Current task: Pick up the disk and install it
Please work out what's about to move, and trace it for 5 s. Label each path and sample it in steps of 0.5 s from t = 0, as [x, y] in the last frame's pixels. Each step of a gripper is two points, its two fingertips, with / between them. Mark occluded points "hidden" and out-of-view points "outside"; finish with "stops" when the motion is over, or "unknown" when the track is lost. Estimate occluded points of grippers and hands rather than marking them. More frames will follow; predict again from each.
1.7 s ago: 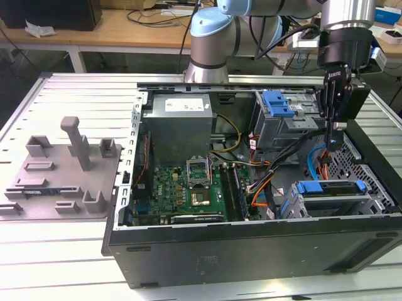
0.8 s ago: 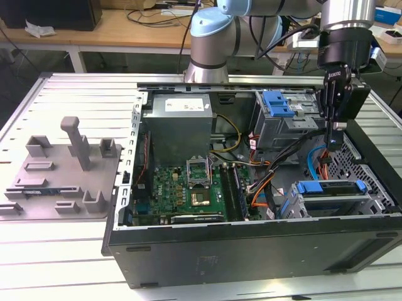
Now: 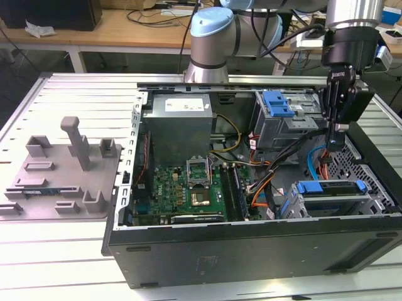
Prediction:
gripper: [338, 141]/[340, 142] [340, 144]/[342, 145] [344, 147]/[346, 148] [342, 149]/[344, 150] [338, 146]/[340, 148] [342, 146]/[344, 148] [347, 150]/[349, 152] stops

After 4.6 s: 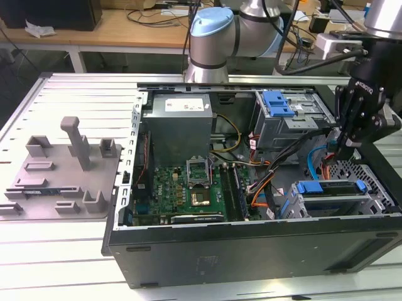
gripper: [345, 150]/[347, 152] [347, 152]/[349, 155] [347, 153]/[349, 156] [347, 153]/[349, 156] [350, 159]/[352, 162] [352, 162]/[354, 165] [353, 165]/[355, 169] [354, 167]/[356, 171] stops

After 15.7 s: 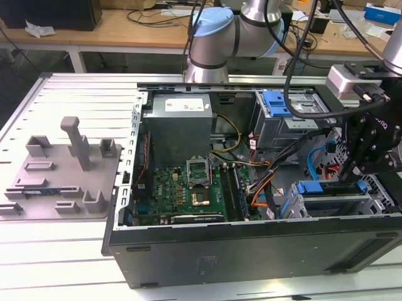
gripper: [352, 173]/[355, 177] [352, 174]/[354, 178] [352, 175]/[354, 179] [351, 177]/[354, 180] [352, 177]/[354, 181] [354, 167]/[361, 177] [356, 164]/[363, 174] [356, 163]/[363, 173] [356, 163]/[363, 173] [363, 146]/[371, 155] [358, 137]/[366, 144]

